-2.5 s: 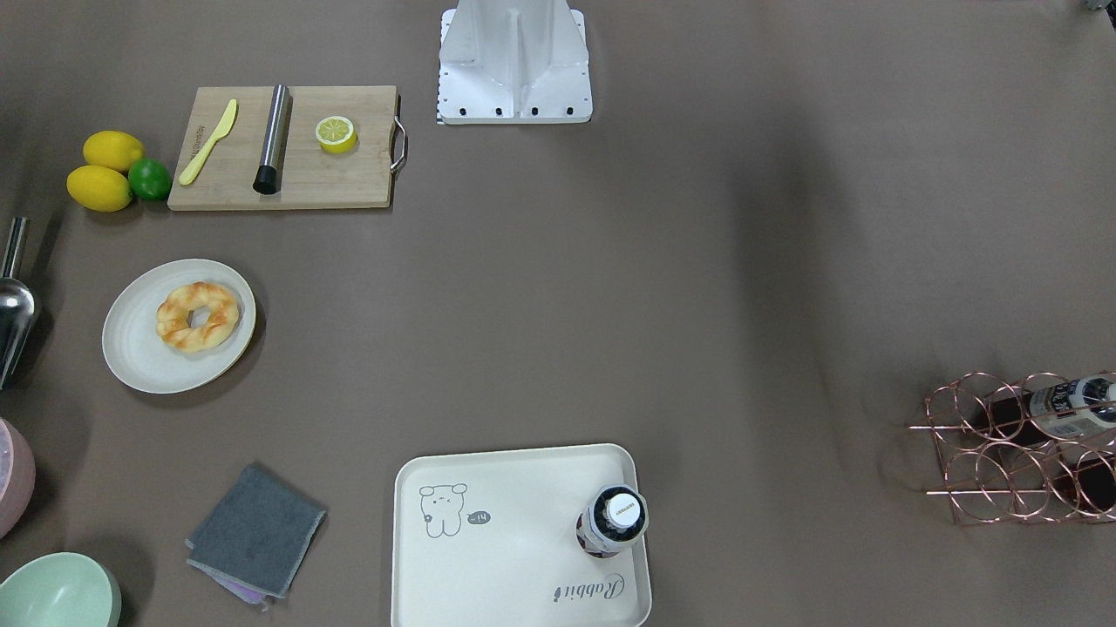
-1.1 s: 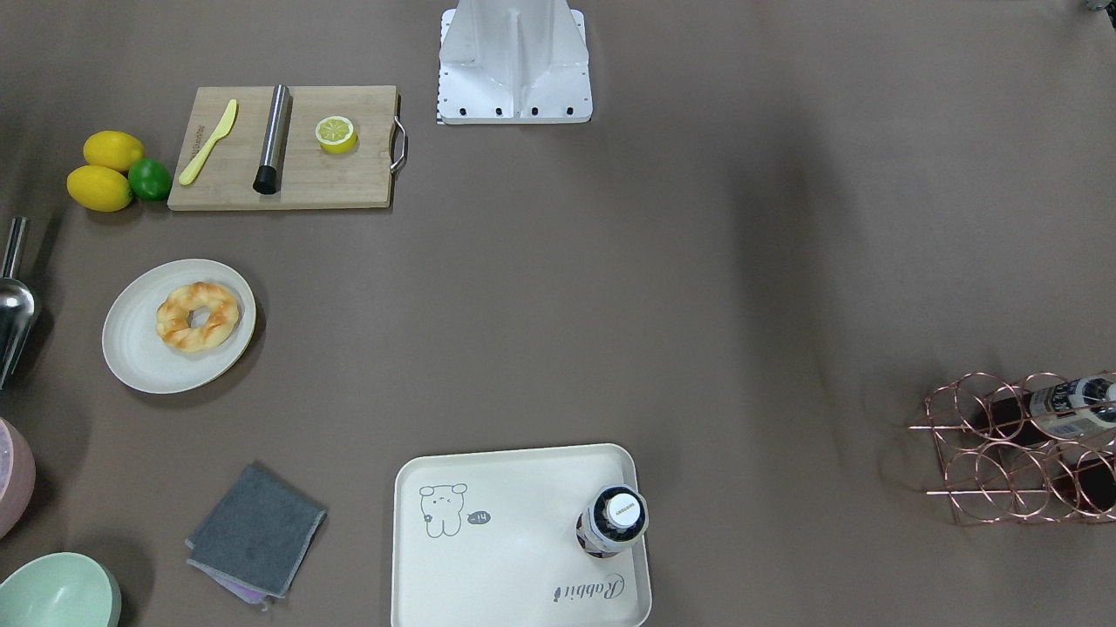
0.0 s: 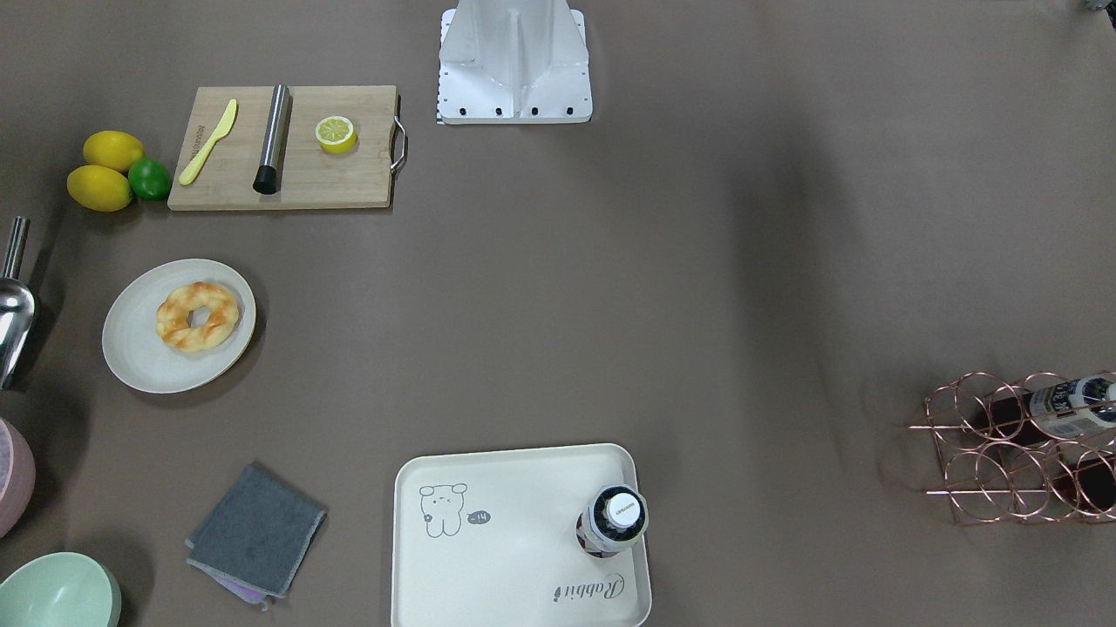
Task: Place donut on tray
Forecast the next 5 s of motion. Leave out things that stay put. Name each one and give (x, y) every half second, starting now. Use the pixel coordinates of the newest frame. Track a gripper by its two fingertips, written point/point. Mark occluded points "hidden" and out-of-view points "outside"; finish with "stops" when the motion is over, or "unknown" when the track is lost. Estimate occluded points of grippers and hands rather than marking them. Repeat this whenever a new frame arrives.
round white plate: (180, 326) (180, 326) (180, 326) (180, 326) (180, 326) (180, 326) (184, 326) (198, 322) (214, 318) (238, 325) (291, 364)
golden donut: (197, 317) (197, 317) (197, 317) (197, 317) (197, 317) (198, 317) (203, 317) (218, 313) (233, 310) (257, 316) (310, 355)
black robot gripper: outside (101, 287)/(112, 313) (112, 292)/(120, 317) (127, 298)/(134, 322) (134, 302)/(139, 324) (132, 306)/(137, 326) (129, 319)/(131, 326) (138, 315)/(140, 320) (149, 308)/(151, 313) (170, 312)/(172, 318) (222, 351)/(224, 356)

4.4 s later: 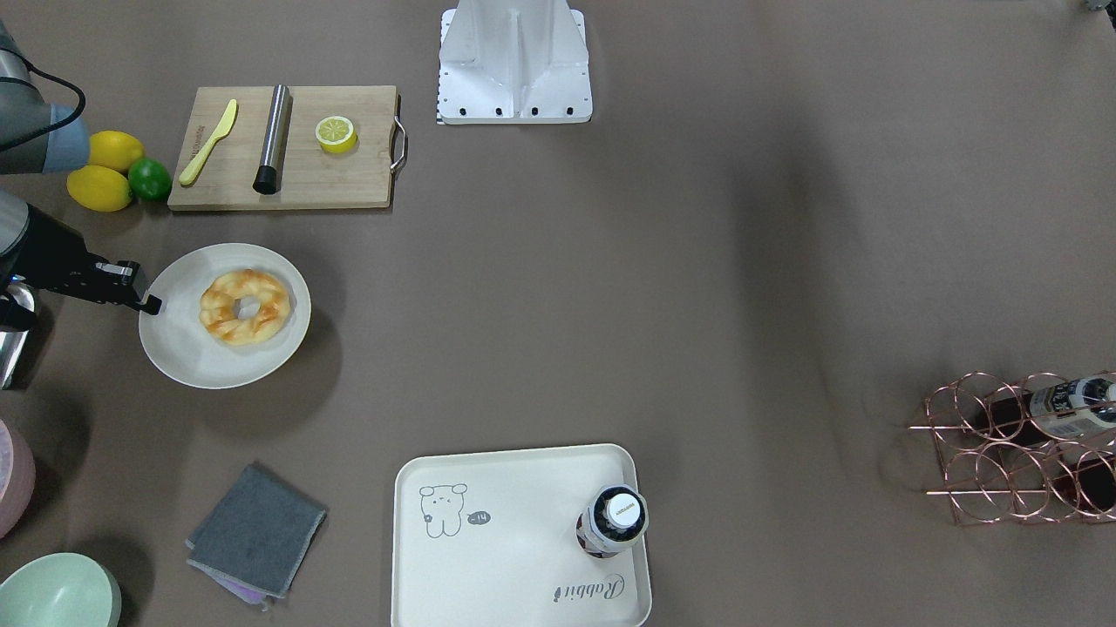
round white plate: (225, 315) (278, 355) (332, 394) (389, 447) (450, 510) (483, 542) stops
golden donut: (244, 307) (297, 345) (351, 384) (409, 438) (469, 502) (502, 534) stops
black robot gripper: (157, 303)/(159, 308) (209, 342)/(211, 347) (262, 380)/(264, 386) (325, 427)/(326, 432) (395, 477)/(394, 484) (438, 507)/(433, 515) (446, 510)/(436, 523) (415, 501)/(404, 514) (288, 427)/(283, 444) (138, 334)/(141, 357) outside

